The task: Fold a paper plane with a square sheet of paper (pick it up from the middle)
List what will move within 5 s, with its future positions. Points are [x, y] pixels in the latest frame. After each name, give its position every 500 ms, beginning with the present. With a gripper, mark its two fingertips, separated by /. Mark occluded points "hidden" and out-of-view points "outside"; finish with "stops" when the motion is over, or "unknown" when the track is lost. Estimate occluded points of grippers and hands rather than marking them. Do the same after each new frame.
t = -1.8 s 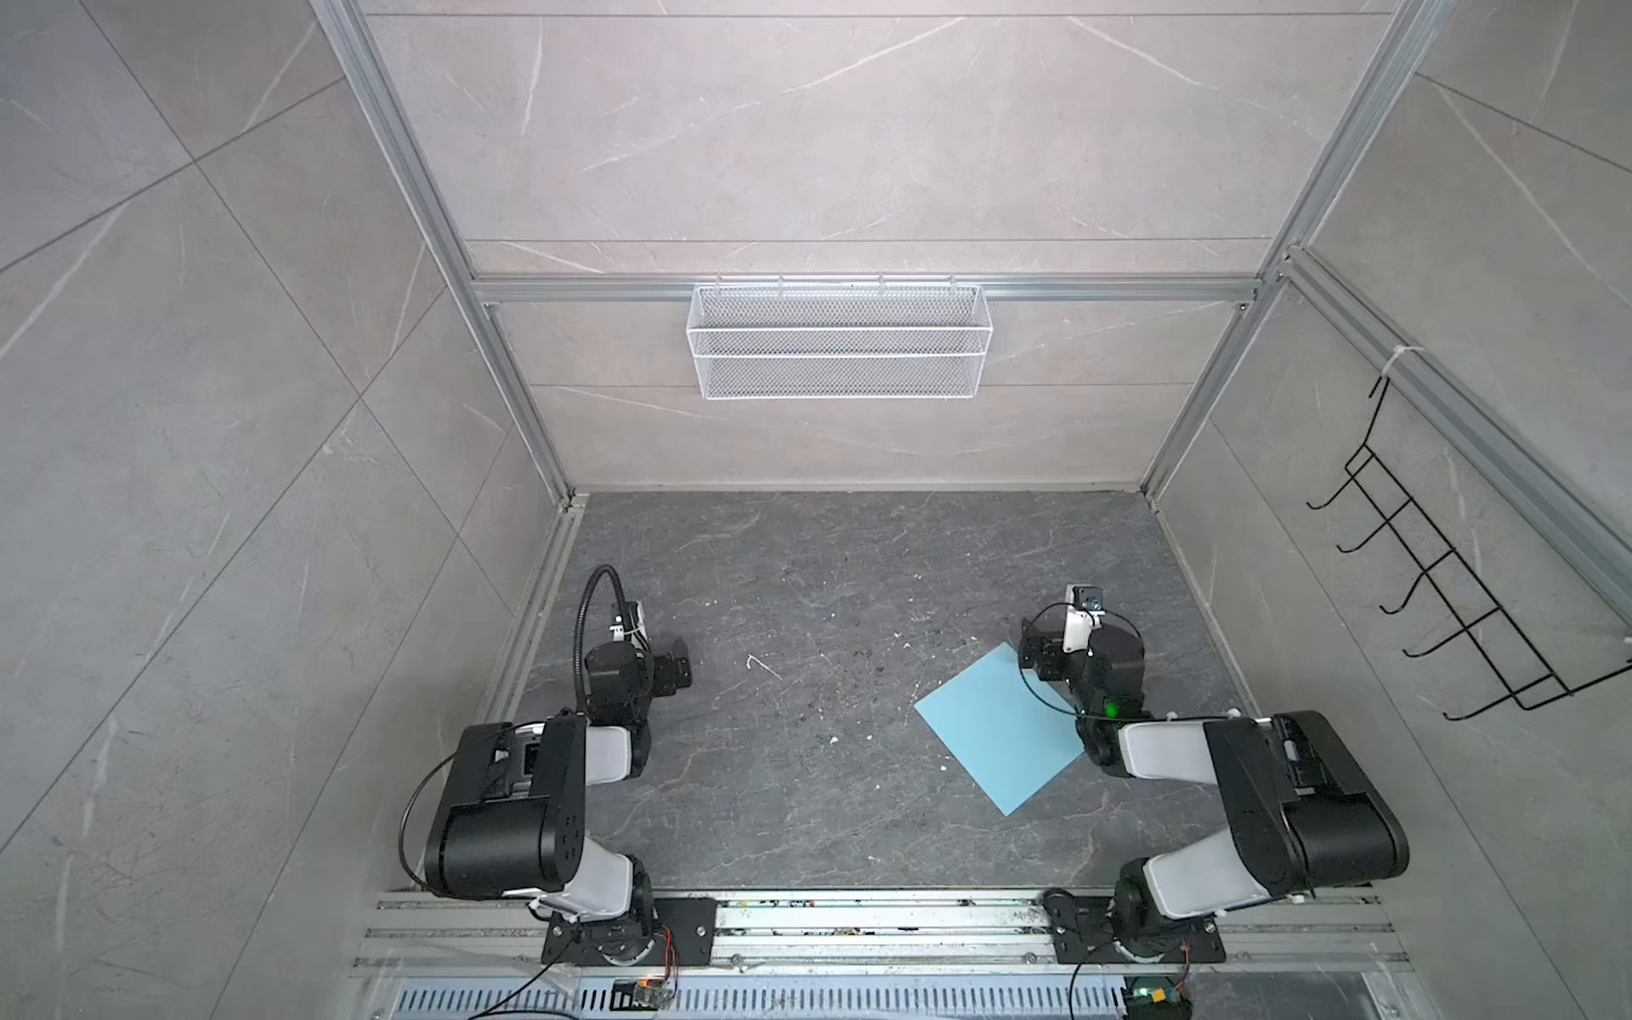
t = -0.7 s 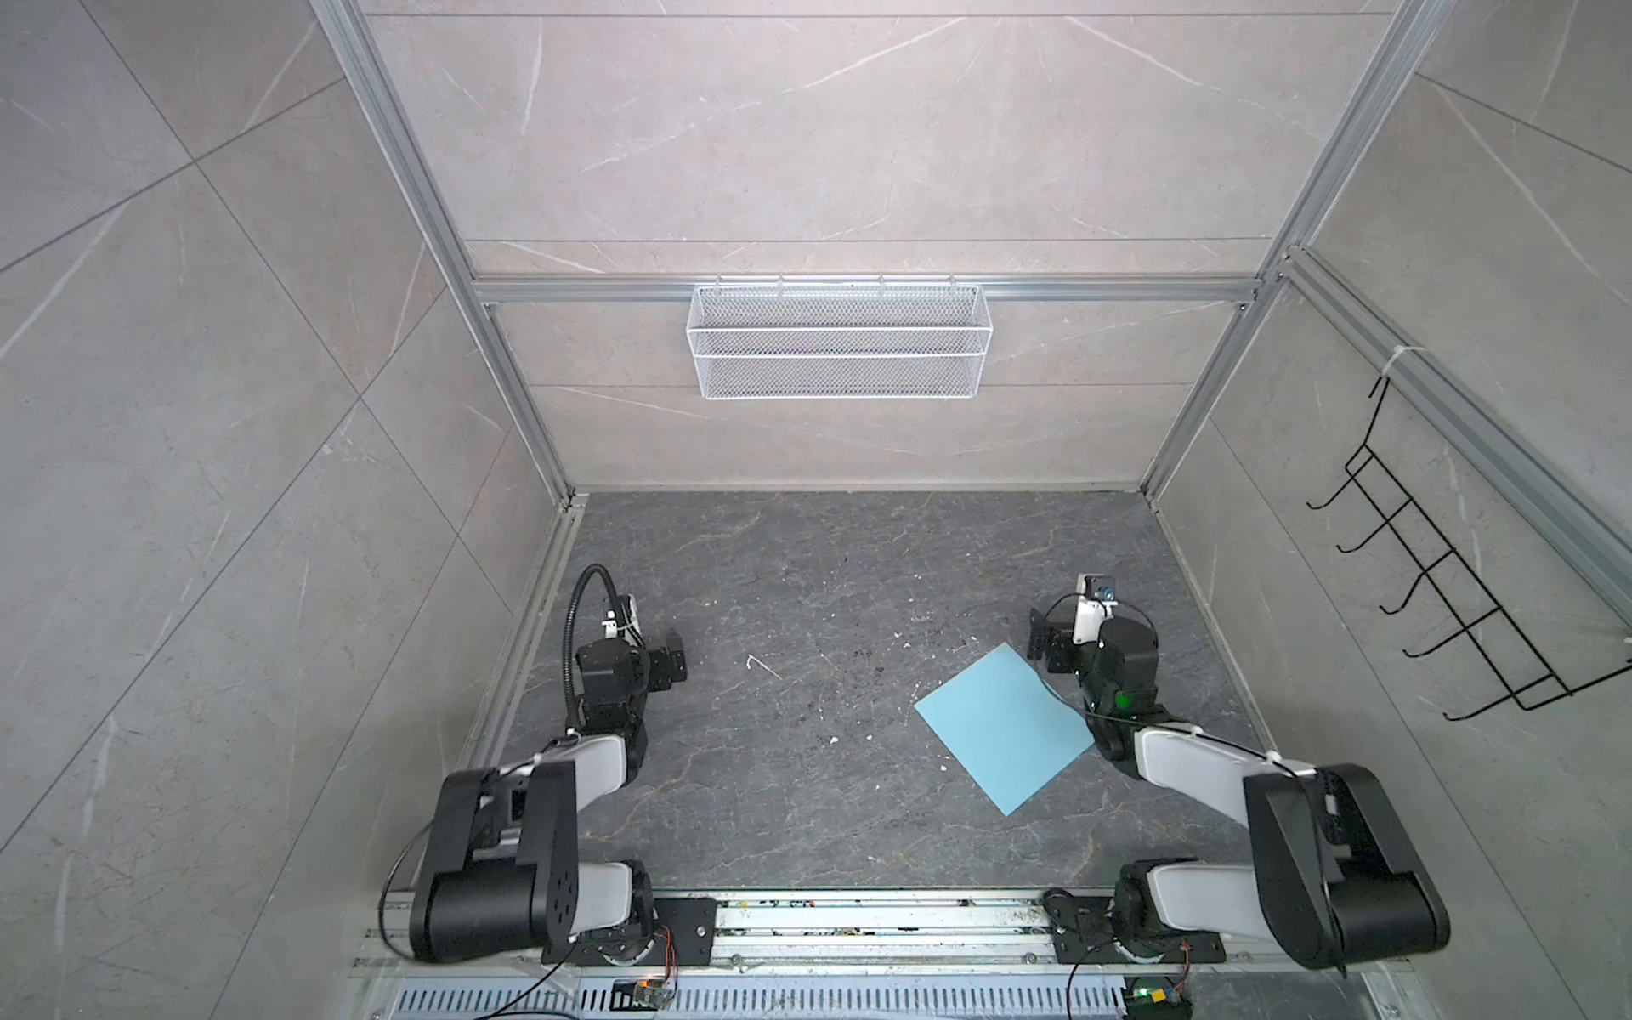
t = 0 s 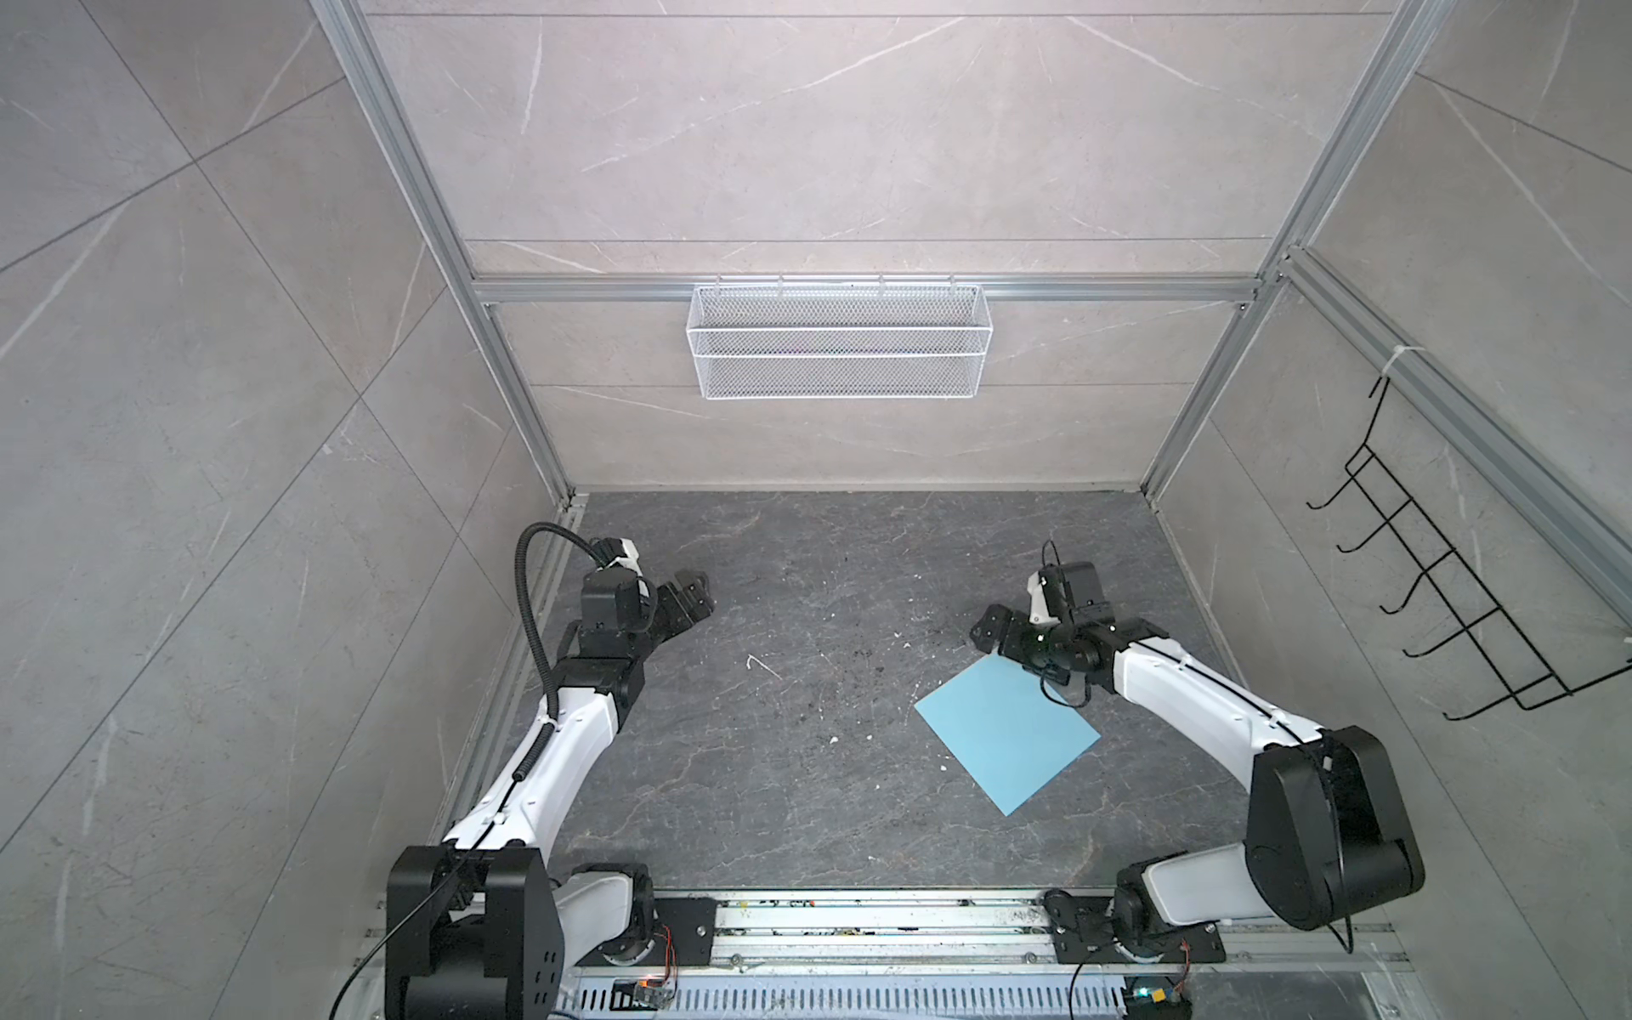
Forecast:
light blue paper sheet: [1007, 727] [1003, 721] [977, 713] [876, 701] [839, 699] stops
left gripper: [637, 581]/[704, 604] [649, 584]/[712, 604] [658, 588]/[719, 606] [661, 594]/[720, 613] [686, 616]/[749, 631] [754, 683]/[830, 679] [785, 686]/[864, 687] [797, 682]/[875, 689] [800, 685]/[875, 693] [802, 686]/[870, 694] [802, 687]/[861, 689]
right gripper: [979, 640]/[1048, 671] [974, 651]/[1040, 688] [945, 658]/[1009, 696] [835, 645]/[905, 669] [822, 639]/[893, 659] [891, 653]/[965, 671] [907, 668]/[979, 689] [909, 676]/[981, 699] [912, 676]/[982, 699] [908, 676]/[976, 700] [894, 682]/[953, 706]

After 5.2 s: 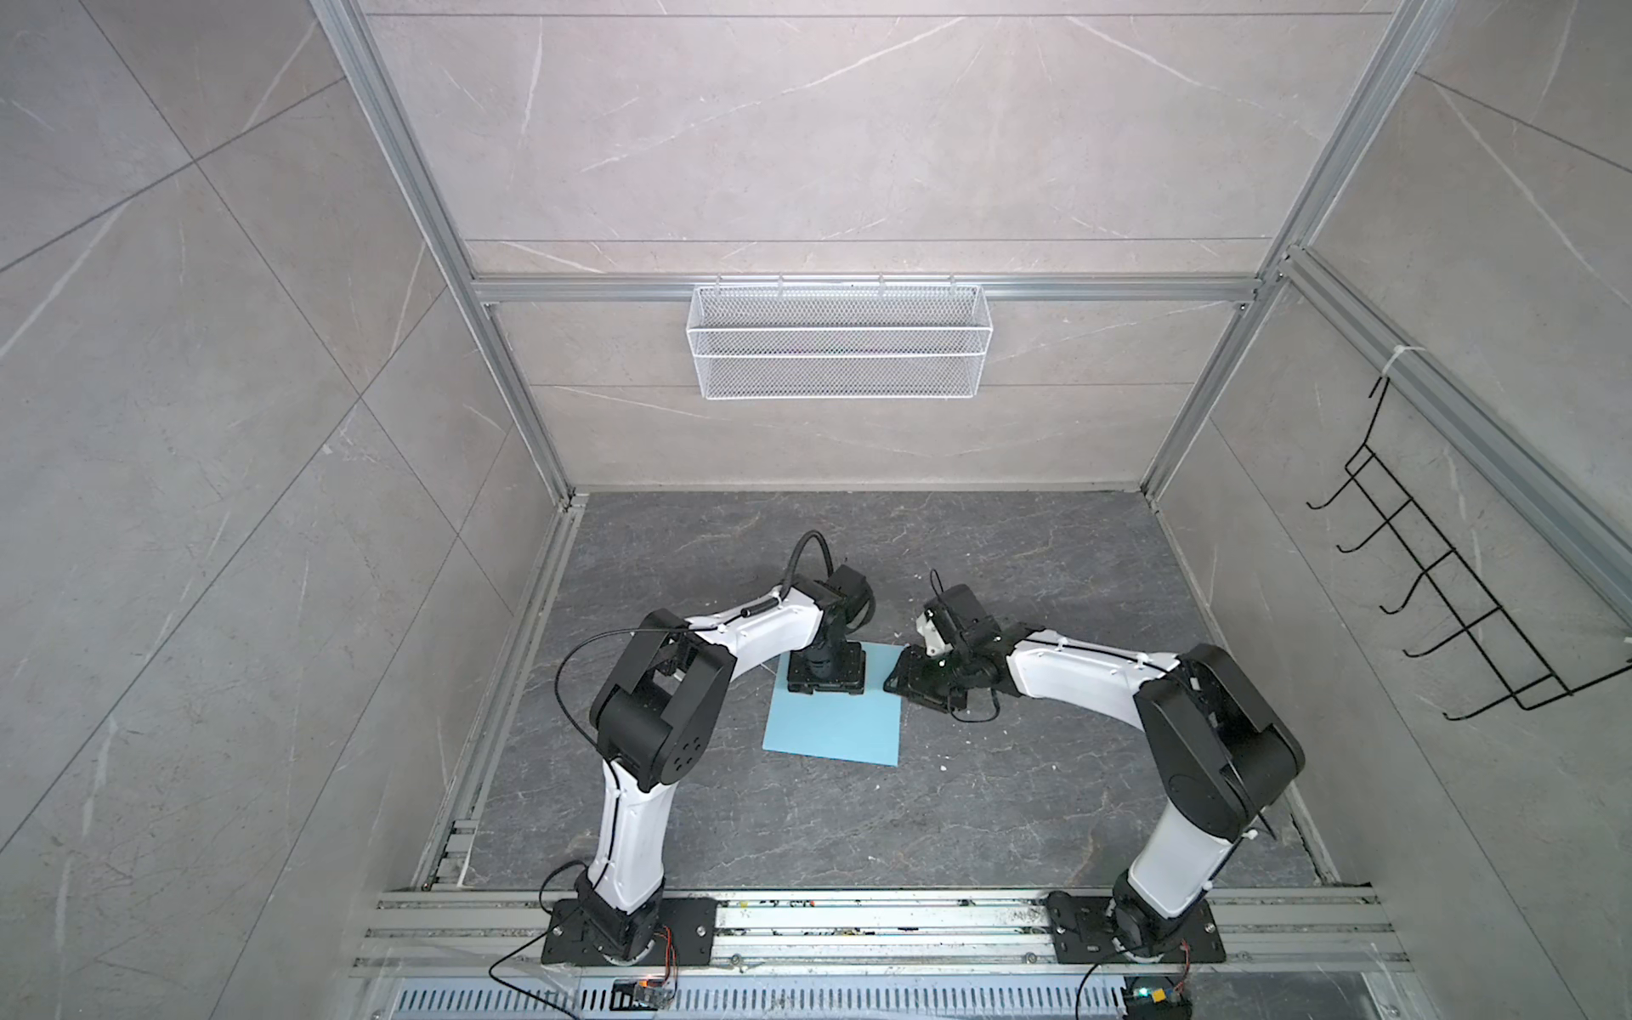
left gripper: [801, 688]/[857, 686] [798, 688]/[852, 683] [802, 690]/[850, 674] [806, 692]/[846, 675] [811, 693]/[840, 682] [814, 694]/[837, 685] [815, 694]/[838, 684] [815, 693]/[840, 682] [812, 692]/[840, 679] [806, 696]/[832, 681] [804, 696]/[820, 685]
right gripper: [887, 686]/[941, 709] [877, 691]/[921, 709] [872, 689]/[913, 707] [877, 679]/[918, 699] [890, 663]/[931, 686] [891, 657]/[930, 679] [873, 666]/[908, 682] [857, 676]/[887, 685] [849, 686]/[877, 694] [848, 682]/[876, 691] [856, 665]/[882, 676]

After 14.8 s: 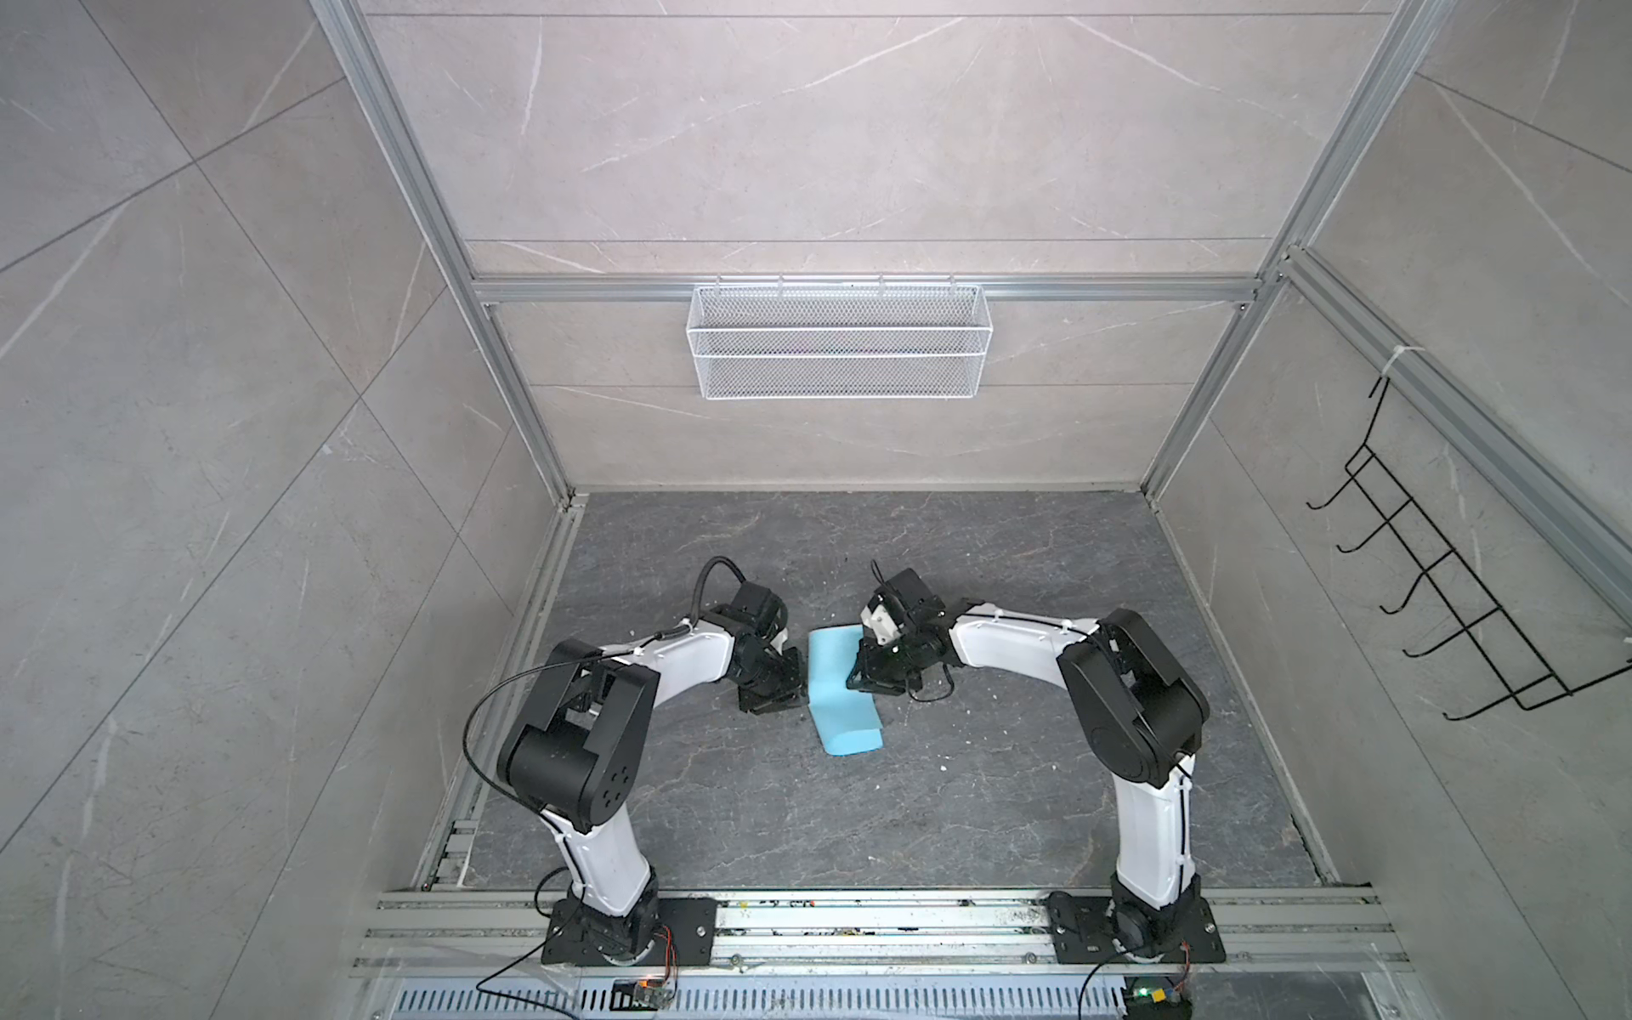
left gripper: [796, 704]/[806, 696] [819, 678]/[829, 671] [797, 673]/[807, 665] [819, 655]/[829, 648] [811, 660]/[821, 653] [780, 663]/[791, 653] [829, 714]/[839, 706] [819, 732]/[829, 725] [815, 737]/[825, 729] [822, 716]/[832, 708] [817, 729]/[827, 721]

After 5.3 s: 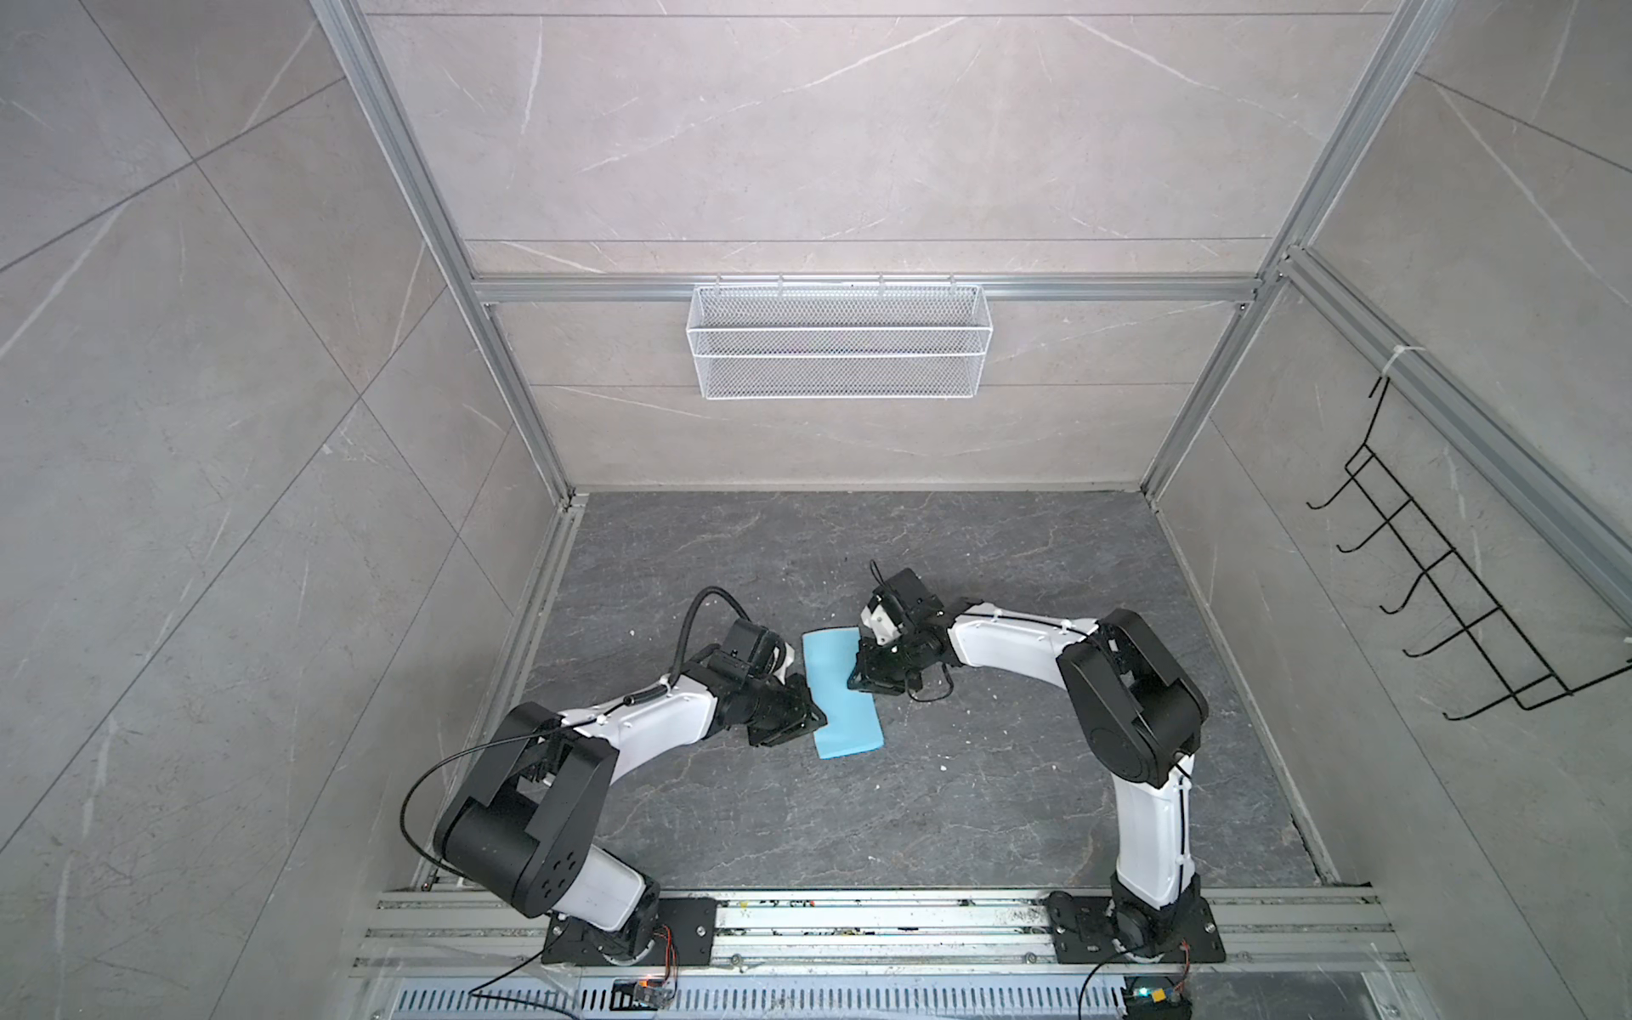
left gripper: [819, 729]/[829, 719] [817, 750]/[827, 742] [821, 741]/[831, 733] [816, 743]/[826, 736] [811, 695]/[821, 686] [813, 654]/[823, 644] [818, 662]/[828, 655] [816, 673]/[826, 665] [815, 677]/[825, 672] stops
right gripper: [847, 683]/[857, 691] [847, 683]/[857, 691] [847, 683]/[857, 691] [847, 683]/[857, 690] [845, 672]/[856, 680] [845, 664]/[856, 671] [849, 665]/[859, 673] [821, 685]/[831, 692] [816, 695]/[826, 702] [816, 696]/[826, 704] [827, 717]/[837, 723]

